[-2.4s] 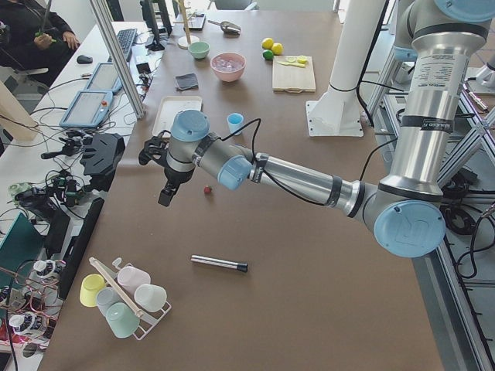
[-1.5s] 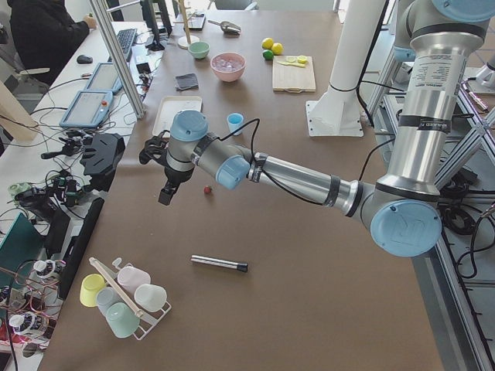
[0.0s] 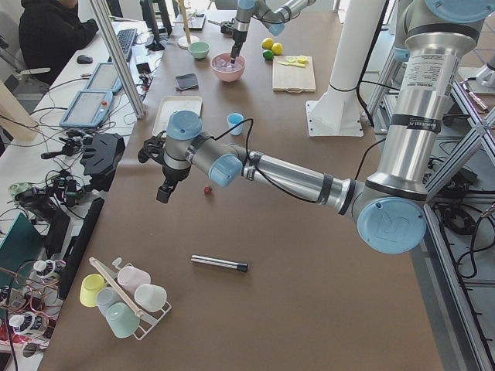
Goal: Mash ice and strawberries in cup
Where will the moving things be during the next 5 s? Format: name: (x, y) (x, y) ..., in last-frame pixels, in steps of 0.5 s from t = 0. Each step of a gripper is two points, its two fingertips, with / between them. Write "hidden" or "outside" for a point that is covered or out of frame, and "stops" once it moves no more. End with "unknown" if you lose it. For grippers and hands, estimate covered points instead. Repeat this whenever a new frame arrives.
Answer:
clear ice cube: (234, 66) (234, 66) (234, 66) (233, 66) (230, 63) (227, 61) (228, 73) (231, 98) (232, 106) (233, 113) (234, 117)
robot's left gripper: (165, 201)/(179, 181) (162, 200)/(177, 180) (162, 201)/(176, 181) (163, 202)/(177, 183) (163, 202)/(177, 182) (163, 202)/(177, 182) (164, 203)/(178, 184) (163, 208)/(178, 188) (163, 210)/(178, 190) (164, 211)/(178, 191) (165, 213)/(179, 193)
robot's right gripper: (232, 64)/(236, 57) (235, 69)/(239, 61) (235, 69)/(240, 63) (236, 69)/(238, 66) (233, 64)/(234, 62) (225, 58)/(226, 56) (227, 77)/(228, 75) (228, 101)/(228, 99) (230, 113)/(231, 110) (231, 116)/(232, 113) (222, 97)/(225, 87)

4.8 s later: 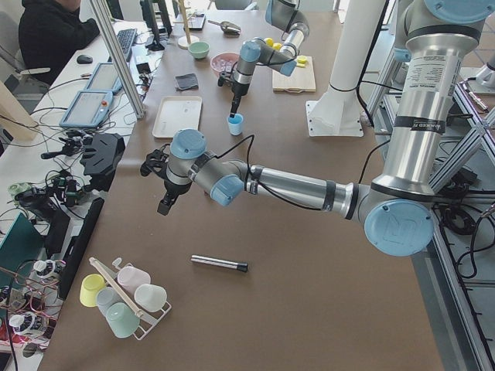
robot's right gripper: (229, 115)/(231, 107) (224, 74)/(224, 66) (229, 63)/(225, 54) (227, 64)/(223, 56) (227, 67)/(223, 58) (228, 70)/(224, 61) (228, 73)/(224, 65) stops

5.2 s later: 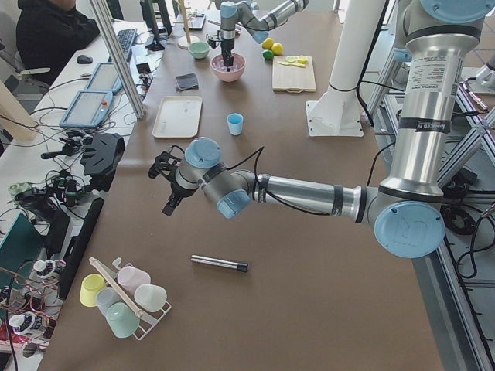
clear ice cube: (228, 69) (228, 69) (227, 65) (226, 62) (224, 62) (226, 77) (228, 93) (230, 109) (233, 115) hidden hidden
robot's left gripper: (167, 211)/(181, 191) (168, 211)/(182, 191) (168, 212)/(182, 191) (168, 212)/(181, 191) (169, 213)/(183, 192) (171, 213)/(184, 193) (172, 213)/(186, 194) (172, 211)/(185, 192) (173, 211)/(186, 192) (173, 210)/(186, 191) (179, 189)/(191, 173)
robot's right gripper: (228, 71)/(224, 66) (227, 72)/(225, 67) (227, 71)/(225, 67) (225, 63)/(223, 59) (222, 66)/(222, 62) (222, 87)/(223, 83) (225, 106)/(226, 101) (226, 113)/(228, 109) (230, 117)/(232, 112) (230, 118)/(233, 110) (227, 89)/(229, 81)

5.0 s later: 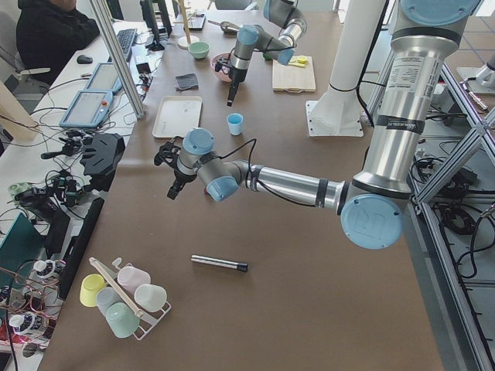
red strawberry: (207, 190) (207, 190) (207, 190) (207, 188) (205, 182) (203, 175) (207, 153) (215, 118) (225, 114) (231, 112) hidden
robot's left gripper: (181, 189)/(192, 173) (198, 190)/(206, 175) (202, 193)/(210, 178) (202, 195)/(210, 181) (204, 193)/(209, 184) (203, 188)/(206, 183) (199, 152)/(202, 147) (216, 119)/(218, 114) (228, 113)/(229, 109) (230, 118)/(231, 112) (225, 123)/(229, 110)
robot's right gripper: (227, 86)/(229, 78) (222, 37)/(221, 31) (235, 21)/(230, 16) (241, 23)/(236, 17) (240, 23)/(236, 18) (240, 23)/(235, 18) (240, 23)/(235, 18) (239, 23)/(235, 18) (242, 24)/(237, 19) stops

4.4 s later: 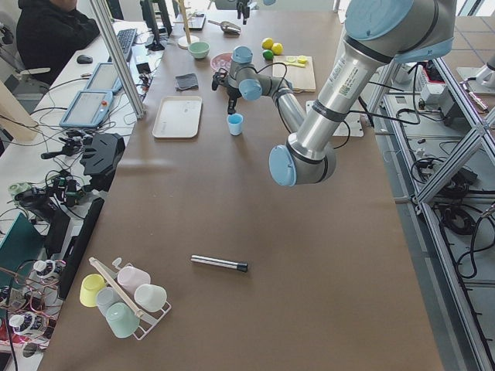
steel muddler with black tip: (220, 264) (220, 264) (220, 264) (220, 264) (220, 264) (219, 263) (218, 263) (217, 262) (206, 240) (179, 185) (183, 148)
robot's left gripper: (230, 116)/(231, 111) (228, 121)/(232, 108) (204, 153)/(212, 139) (193, 216)/(204, 199) (203, 252)/(212, 232) (205, 266)/(213, 245) (208, 273)/(214, 254) (209, 267)/(212, 261) (197, 254)/(200, 247) (168, 195)/(170, 188) (166, 138)/(168, 133)

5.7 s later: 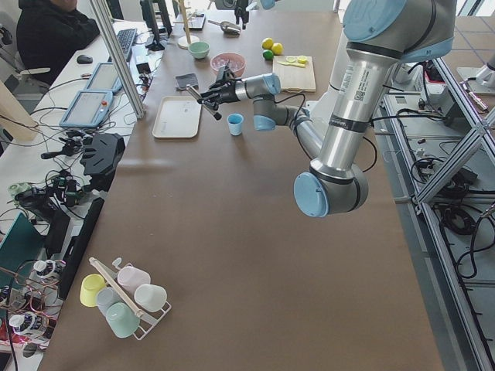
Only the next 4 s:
steel muddler with black tip: (204, 103) (213, 104) (221, 105) (230, 106) (229, 104) (228, 102) (227, 102) (219, 113) (201, 138)
robot's left gripper: (205, 99)/(207, 94) (219, 93)/(221, 88) (222, 98)/(223, 94) (225, 106)/(226, 101) (223, 96)/(224, 92) (222, 100)/(224, 95) (223, 106)/(224, 102) (214, 96)/(216, 91) (187, 124)/(190, 118)

